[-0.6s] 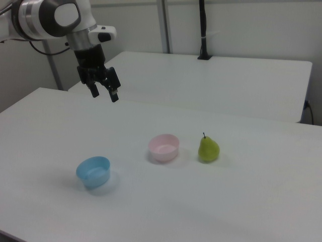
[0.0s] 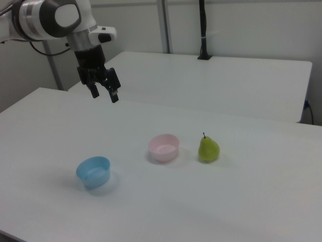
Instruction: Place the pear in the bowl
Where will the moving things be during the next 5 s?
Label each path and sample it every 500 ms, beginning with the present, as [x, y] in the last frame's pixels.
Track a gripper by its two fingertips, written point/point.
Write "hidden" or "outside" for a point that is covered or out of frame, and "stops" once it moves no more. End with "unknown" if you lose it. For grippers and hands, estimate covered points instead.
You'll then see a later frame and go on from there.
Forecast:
green pear: [209, 150] [209, 150] [209, 150] [209, 150] [209, 150] [209, 150] [209, 150] [209, 150] [209, 149] [210, 148] [195, 142]
gripper: [115, 101]/[98, 97] [120, 102]/[101, 98] [142, 106]/[120, 105] [171, 118]/[150, 115] [193, 125]/[172, 121] [212, 137]/[192, 132] [217, 146]/[197, 141] [218, 150]/[200, 145] [217, 152]/[202, 148] [218, 149]/[203, 145] [216, 136]/[201, 133]

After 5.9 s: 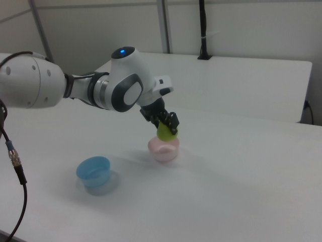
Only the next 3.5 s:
green pear: [167, 130] [167, 135] [167, 140] [167, 145] stops
gripper: [175, 133]/[161, 129] [172, 140]/[158, 136] [172, 144]/[159, 140] [174, 144]/[157, 139] [173, 130]/[155, 126] [143, 106]/[124, 103] [124, 104]/[104, 101] unknown

